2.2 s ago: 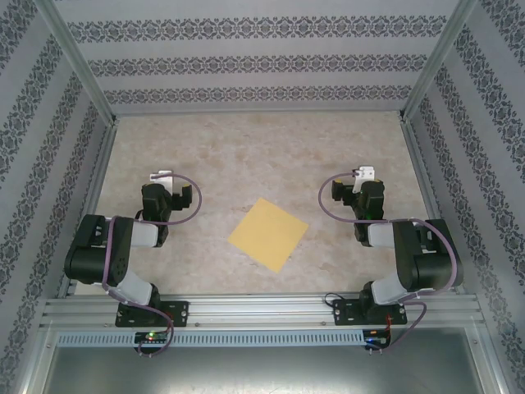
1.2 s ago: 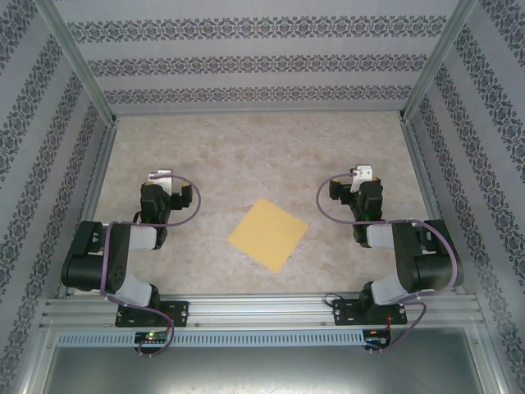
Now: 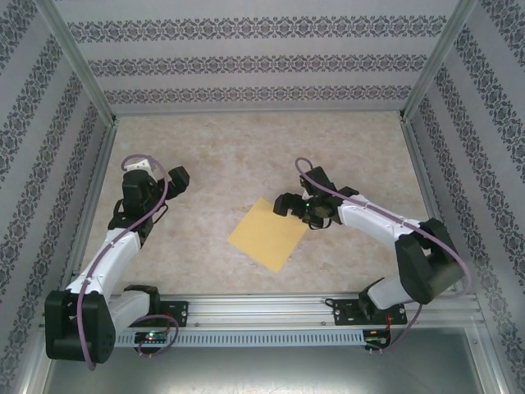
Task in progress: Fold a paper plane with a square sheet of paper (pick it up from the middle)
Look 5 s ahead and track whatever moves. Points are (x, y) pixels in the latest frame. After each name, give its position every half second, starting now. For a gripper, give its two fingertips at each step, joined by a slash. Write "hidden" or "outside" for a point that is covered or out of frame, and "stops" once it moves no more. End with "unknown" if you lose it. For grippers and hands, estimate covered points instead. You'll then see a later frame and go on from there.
yellow square sheet of paper: (268, 234) (268, 234) (265, 224) (262, 218) (264, 219) (272, 223) (277, 223) stops
robot's left gripper: (158, 182)/(182, 171) (161, 184)/(185, 174) (163, 184)/(187, 175) (162, 185)/(186, 176) (153, 189)/(179, 178) (155, 190)/(181, 180) (166, 193)/(191, 184) (171, 191)/(196, 184) stops
robot's right gripper: (278, 211)/(302, 220) (271, 222)/(297, 229) (267, 208)/(292, 213) (255, 193)/(280, 191) (220, 227)/(243, 225) (233, 236)/(257, 234) (260, 215)/(289, 215) (266, 216)/(294, 218) (262, 218)/(289, 223) (264, 219)/(288, 224) (270, 220)/(283, 221)

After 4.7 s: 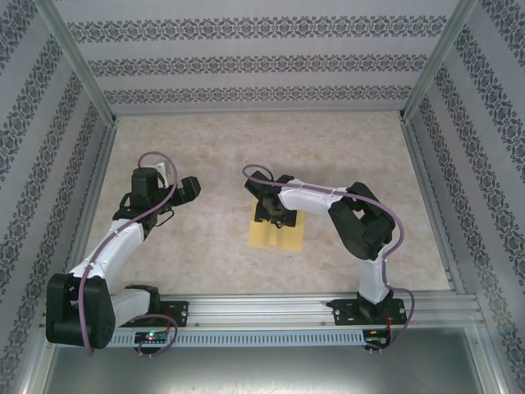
yellow square sheet of paper: (277, 223) (277, 222) (258, 199) (243, 201) (229, 204) (226, 204) (249, 207) (271, 202) (275, 200) (277, 205) (281, 210)
robot's left gripper: (171, 191)/(196, 184) (171, 190)/(196, 184) (172, 190)/(197, 183) (200, 188)/(224, 186) (214, 186)/(234, 183) (186, 192)/(204, 184) (179, 192)/(198, 182) (184, 190)/(203, 182) (178, 189)/(199, 180) (177, 189)/(198, 180) (185, 187)/(206, 179)
robot's right gripper: (265, 219)/(287, 222) (272, 219)/(280, 220) (257, 196)/(262, 199) (264, 199)/(277, 208) (262, 195)/(276, 203) (223, 200)/(237, 205) (237, 218)/(251, 221) (267, 201)/(283, 201) (233, 202)/(249, 204) (244, 232)/(260, 229) (270, 202)/(297, 202)

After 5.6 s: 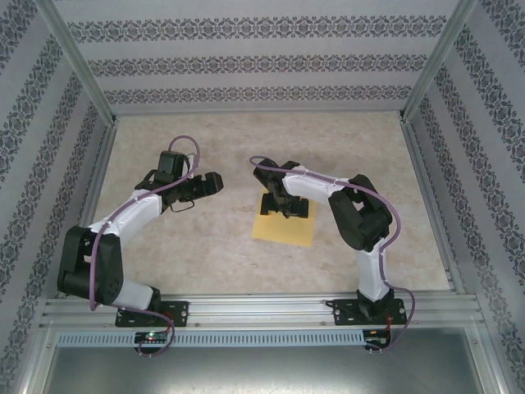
yellow square sheet of paper: (285, 217) (285, 217) (284, 217) (280, 215) (262, 197) (263, 204) (267, 208) stops
robot's left gripper: (200, 190)/(221, 185) (200, 190)/(221, 185) (199, 190)/(221, 184) (199, 190)/(220, 184) (199, 189)/(221, 183) (207, 190)/(229, 185) (212, 190)/(233, 186) (215, 190)/(235, 186) (221, 191)/(237, 188) (222, 192)/(237, 188) (241, 193)/(242, 193)
robot's right gripper: (273, 214)/(300, 216) (274, 214)/(298, 218) (275, 214)/(291, 216) (275, 211)/(284, 213) (260, 193)/(267, 198) (261, 201)/(271, 208) (269, 205)/(283, 211) (269, 206)/(286, 211) stops

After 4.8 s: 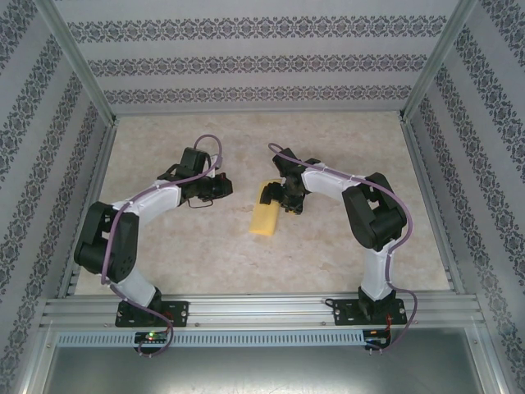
robot's left gripper: (232, 190)/(233, 190) (258, 198)/(259, 198) (259, 204)/(260, 204) (257, 206)/(258, 206) (258, 205)/(258, 205) (247, 178)/(251, 177) (239, 183)/(243, 182) (254, 194)/(255, 193) (258, 201)/(259, 201) stops

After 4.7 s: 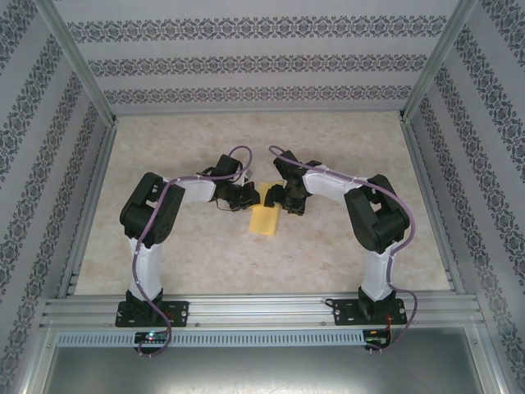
robot's right gripper: (271, 207)/(290, 213) (286, 184)/(289, 186) (270, 209)/(270, 209) (271, 207)/(271, 207) (275, 215)/(275, 215) (274, 214)/(274, 214) (274, 217)/(274, 217) (274, 217)/(274, 217) (272, 222)/(272, 222) (270, 220)/(270, 220) (270, 228)/(270, 228)

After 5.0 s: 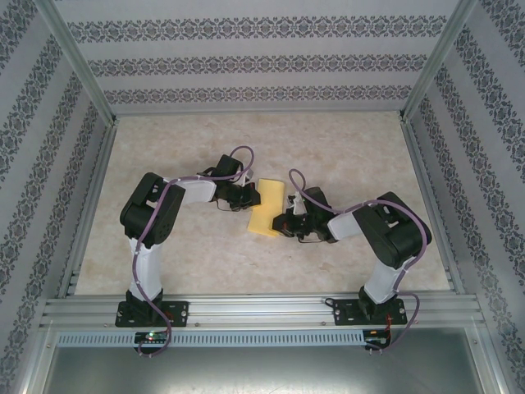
robot's right gripper: (270, 228)/(270, 228) (268, 234)/(268, 234) (271, 222)/(271, 222) (275, 211)/(275, 211) (274, 209)/(274, 209) (275, 204)/(275, 204) (277, 193)/(277, 193) (279, 198)/(279, 198) (280, 187)/(280, 187) (281, 192)/(281, 192) (282, 187)/(282, 187)

